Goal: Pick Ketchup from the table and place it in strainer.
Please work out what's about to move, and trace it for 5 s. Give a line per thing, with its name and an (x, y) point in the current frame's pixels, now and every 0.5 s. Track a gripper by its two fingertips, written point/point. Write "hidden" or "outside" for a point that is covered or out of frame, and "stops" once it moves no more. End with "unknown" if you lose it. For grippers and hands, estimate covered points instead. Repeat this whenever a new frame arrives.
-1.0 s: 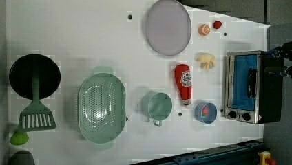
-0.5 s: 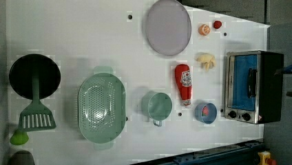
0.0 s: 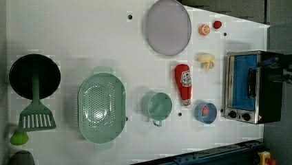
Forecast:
red ketchup bottle: (184, 83) (184, 83) (184, 83) (184, 83) (183, 84) (188, 80) (211, 83) (219, 79) (170, 92) (120, 105) (102, 103)
black robot gripper: (257, 64)/(269, 78) (213, 76)/(221, 76) (201, 76)/(207, 77) (185, 82)/(192, 83) (175, 90)/(181, 90) (178, 86)/(184, 87) (201, 92)/(208, 92) (203, 86)/(212, 88) (155, 99)/(164, 101) (108, 109)/(118, 110) (99, 104)/(110, 105)

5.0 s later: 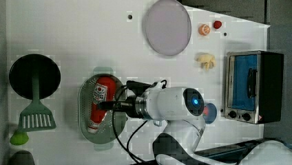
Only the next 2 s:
black robot gripper: (97, 106)/(109, 107) (131, 89)/(142, 93) (208, 77)/(222, 95) (256, 74)/(267, 97) (276, 74)/(285, 98)

